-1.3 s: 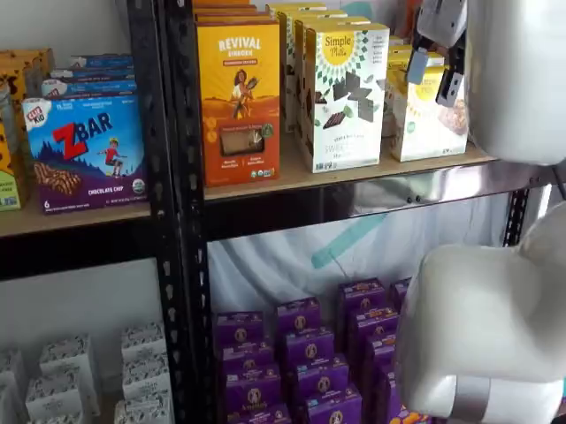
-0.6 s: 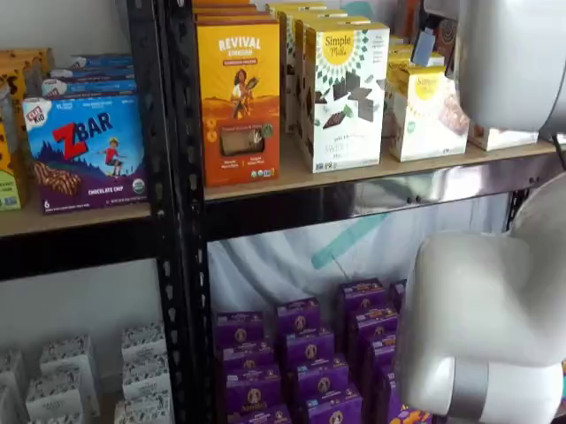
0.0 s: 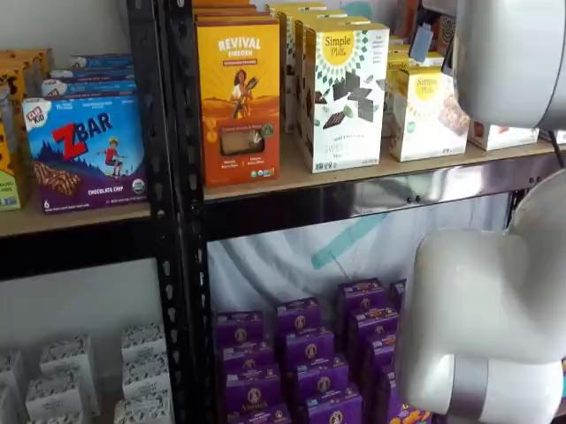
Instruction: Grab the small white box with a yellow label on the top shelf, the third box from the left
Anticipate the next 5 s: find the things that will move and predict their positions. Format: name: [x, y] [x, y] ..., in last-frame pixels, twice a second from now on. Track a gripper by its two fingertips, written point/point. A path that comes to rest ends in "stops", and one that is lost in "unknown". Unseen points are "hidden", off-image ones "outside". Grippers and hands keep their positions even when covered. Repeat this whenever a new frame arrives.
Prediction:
robot gripper: [417, 60]/[448, 81] [419, 61]/[451, 83] [421, 59]/[452, 81] [419, 51]/[450, 75] [415, 50]/[443, 75] [411, 56]/[435, 81] [408, 61]/[431, 85] [406, 65]/[429, 89] [407, 68]/[430, 92] [406, 71]/[429, 96] [407, 75]/[428, 100]

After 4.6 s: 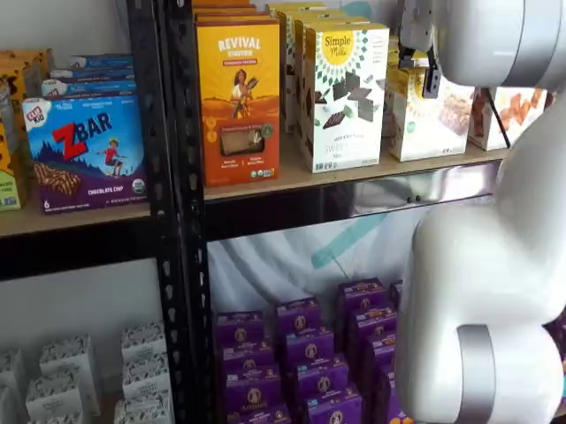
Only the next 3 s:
small white and yellow box: [430, 113] [430, 113] [430, 113] [432, 113] [433, 113] [439, 115] [451, 120]
robot gripper: [406, 72]/[429, 97] [407, 75]/[428, 100] [409, 79]/[427, 102] [411, 83]/[424, 102] [413, 87]/[422, 102] [417, 87]/[426, 102] [427, 91]/[436, 106]

